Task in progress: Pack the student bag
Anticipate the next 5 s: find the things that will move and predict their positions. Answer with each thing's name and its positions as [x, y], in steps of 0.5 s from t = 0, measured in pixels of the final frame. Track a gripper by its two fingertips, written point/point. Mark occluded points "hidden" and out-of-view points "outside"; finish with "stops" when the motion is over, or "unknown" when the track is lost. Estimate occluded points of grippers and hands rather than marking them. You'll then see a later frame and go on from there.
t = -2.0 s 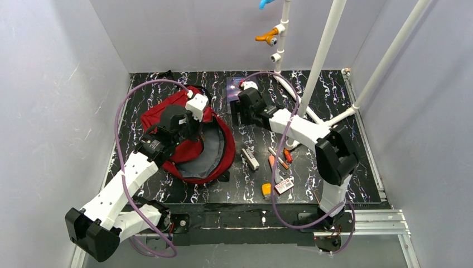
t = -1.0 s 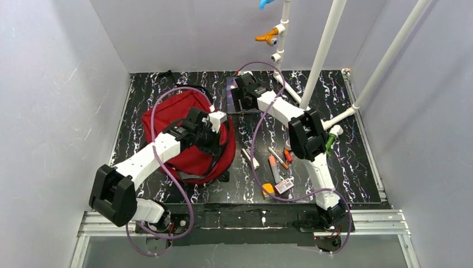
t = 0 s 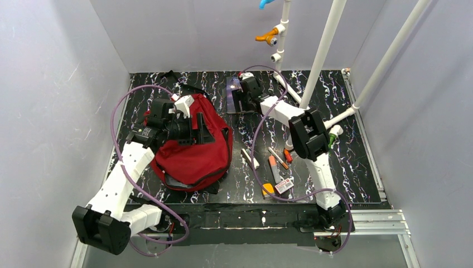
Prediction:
red backpack: [190, 142] [190, 142] [190, 142] [190, 143] [189, 144] [189, 144] [188, 146] [186, 150] [183, 153] stops
purple book: [242, 95] [242, 95] [242, 95] [238, 94] [238, 95] [238, 95] [239, 96] [237, 99] [235, 103] [230, 106] [229, 107]
left gripper: [214, 141]/[202, 115] [216, 137]/[200, 112] [218, 133]/[197, 108] [221, 127]/[204, 104] [230, 111]/[221, 89] [237, 100]/[233, 79] [235, 103]/[230, 82] [232, 107]/[222, 86] [230, 108]/[218, 87] [236, 104]/[226, 84] [233, 104]/[225, 82]
right gripper: [236, 110]/[247, 109] [242, 107]/[248, 97] [247, 104]/[248, 84] [247, 105]/[249, 85] [247, 109]/[248, 89] [246, 112]/[248, 92] [246, 111]/[250, 90] [247, 113]/[252, 92] [246, 117]/[251, 96] [241, 126]/[244, 104] [239, 127]/[241, 105]

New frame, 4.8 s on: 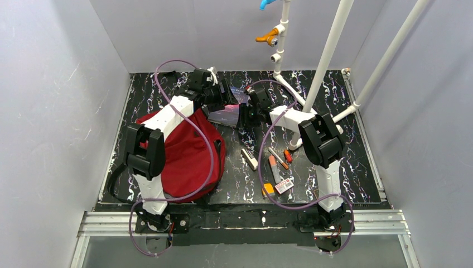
left gripper: [236, 103]/[225, 81] [228, 105]/[225, 84] [223, 107]/[224, 86] [224, 107]/[221, 85] [225, 108]/[219, 85] [225, 110]/[218, 86] [223, 109]/[219, 84] [222, 112]/[216, 88] [223, 114]/[214, 91] [228, 113]/[217, 90] [231, 108]/[221, 86]
right gripper: [239, 128]/[241, 106] [238, 126]/[241, 103] [237, 124]/[242, 101] [239, 122]/[246, 100] [241, 120]/[251, 99] [242, 117]/[252, 96] [241, 113]/[252, 94] [243, 113]/[255, 95] [244, 117]/[254, 98] [241, 127]/[244, 106] [239, 134]/[237, 111]

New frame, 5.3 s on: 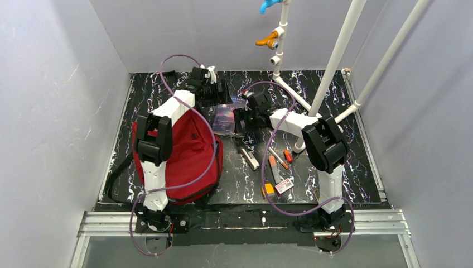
purple book: [230, 117] [229, 117] [229, 116] [228, 115] [228, 114] [229, 113] [229, 113] [229, 112] [230, 109] [232, 109] [242, 123]
white and black stapler: [250, 158] [250, 158] [250, 158] [250, 158] [250, 158] [250, 158] [250, 158] [250, 158] [250, 158] [250, 159] [260, 170]
left gripper: [231, 102]/[224, 81] [229, 102]/[225, 82] [231, 104]/[223, 82] [233, 103]/[223, 81] [233, 106]/[223, 83] [226, 113]/[222, 90] [225, 113]/[221, 90] [224, 114]/[221, 92] [220, 112]/[219, 92] [218, 111]/[217, 93] [226, 111]/[219, 92]
right gripper: [237, 133]/[236, 110] [235, 128]/[237, 105] [239, 128]/[243, 105] [238, 127]/[242, 103] [238, 126]/[241, 102] [238, 127]/[242, 103] [237, 127]/[241, 103] [234, 125]/[239, 101] [223, 113]/[226, 90] [211, 106]/[211, 82] [228, 114]/[230, 90]

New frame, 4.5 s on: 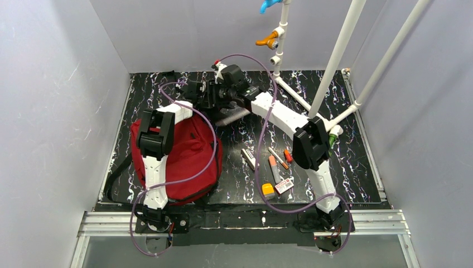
purple book: [231, 108] [242, 122] [252, 137] [251, 136] [249, 134] [248, 133] [248, 133] [248, 132] [248, 132] [248, 131] [244, 126]
white and black stapler: [250, 158] [260, 169] [270, 180] stops
left gripper: [218, 111]/[217, 93] [226, 111]/[219, 92] [233, 112]/[221, 92] [240, 113]/[229, 93] [244, 116]/[234, 96] [244, 119]/[235, 98] [241, 121]/[234, 100] [239, 124]/[232, 103] [236, 127]/[231, 105] [233, 127]/[228, 106] [233, 129]/[227, 108]
right gripper: [210, 106]/[210, 81] [227, 114]/[229, 90] [245, 122]/[247, 98] [248, 139]/[250, 119] [251, 147]/[251, 131] [253, 145]/[253, 130] [254, 141]/[256, 124] [256, 136]/[258, 118] [258, 131]/[261, 112] [260, 131]/[263, 110] [250, 125]/[255, 104]

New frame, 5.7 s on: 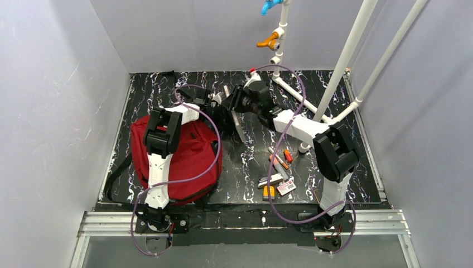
purple book: [235, 115] [254, 120] [271, 124] [271, 124] [271, 124] [270, 124] [264, 124] [258, 122] [252, 119] [250, 117] [248, 117]
left gripper: [234, 133]/[228, 112] [235, 132]/[227, 112] [237, 130]/[227, 111] [243, 129]/[231, 108] [255, 128]/[242, 108] [257, 126]/[242, 108] [253, 130]/[238, 113] [247, 123]/[237, 111] [242, 114]/[235, 108] [240, 110]/[238, 104] [237, 110]/[240, 103]
right gripper: [228, 110]/[234, 90] [228, 112]/[231, 91] [240, 115]/[238, 93] [264, 116]/[260, 97] [265, 112]/[266, 92] [265, 112]/[268, 92] [259, 110]/[266, 90] [256, 111]/[266, 92] [253, 112]/[266, 94] [251, 112]/[268, 94] [249, 111]/[268, 95]

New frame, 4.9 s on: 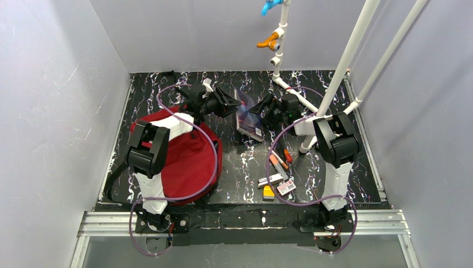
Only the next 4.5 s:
red backpack: [176, 154] [175, 155] [174, 157] [171, 159] [168, 161] stops
purple book: [249, 116] [242, 124] [234, 135] [233, 137] [232, 139] [229, 142] [211, 149] [202, 152] stops
left gripper: [238, 109]/[241, 102] [232, 120]/[236, 114] [226, 136]/[230, 129] [225, 138]/[229, 131] [224, 138]/[229, 132] [218, 138]/[224, 133] [202, 143]/[203, 127] [196, 153]/[191, 130] [201, 161]/[192, 137] [201, 159]/[193, 143]
right gripper: [250, 111]/[269, 95] [241, 119]/[255, 102] [229, 131]/[236, 112] [229, 132]/[234, 112] [229, 132]/[234, 111] [228, 136]/[234, 114] [218, 146]/[227, 123] [211, 150]/[224, 128] stops

